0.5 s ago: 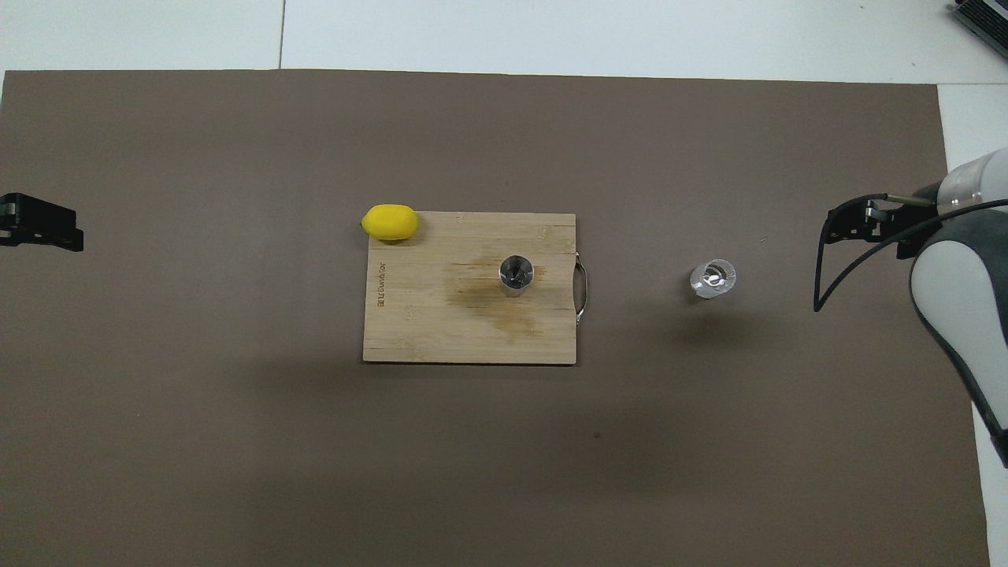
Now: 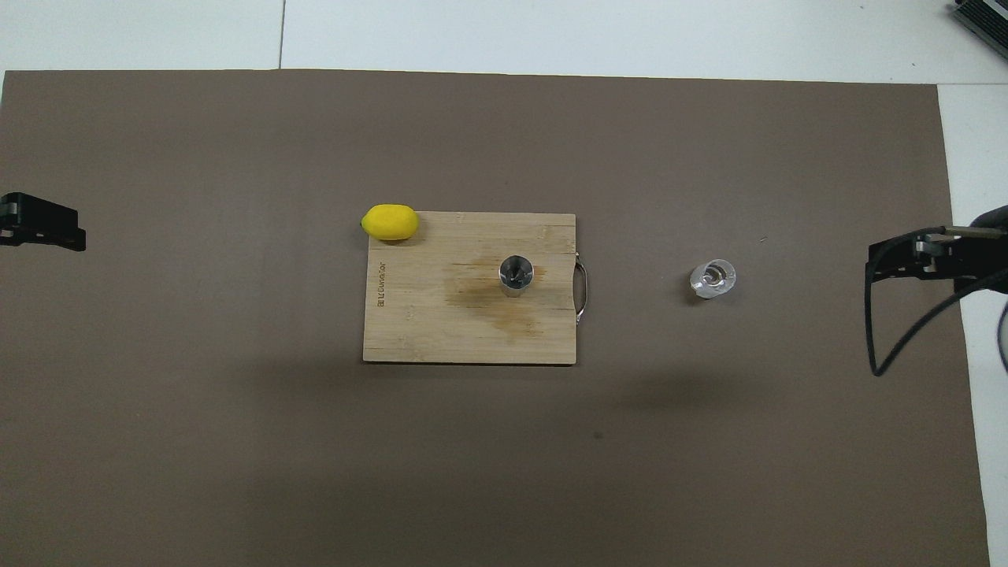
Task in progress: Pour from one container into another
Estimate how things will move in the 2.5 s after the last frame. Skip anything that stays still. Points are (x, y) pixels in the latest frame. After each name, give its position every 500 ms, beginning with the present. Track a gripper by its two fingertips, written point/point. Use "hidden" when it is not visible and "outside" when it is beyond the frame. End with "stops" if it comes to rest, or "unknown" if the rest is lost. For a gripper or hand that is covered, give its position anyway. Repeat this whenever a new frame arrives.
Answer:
robot's right gripper: (950, 280)/(868, 270) (989, 288)/(899, 277) (982, 287)/(892, 278) stops

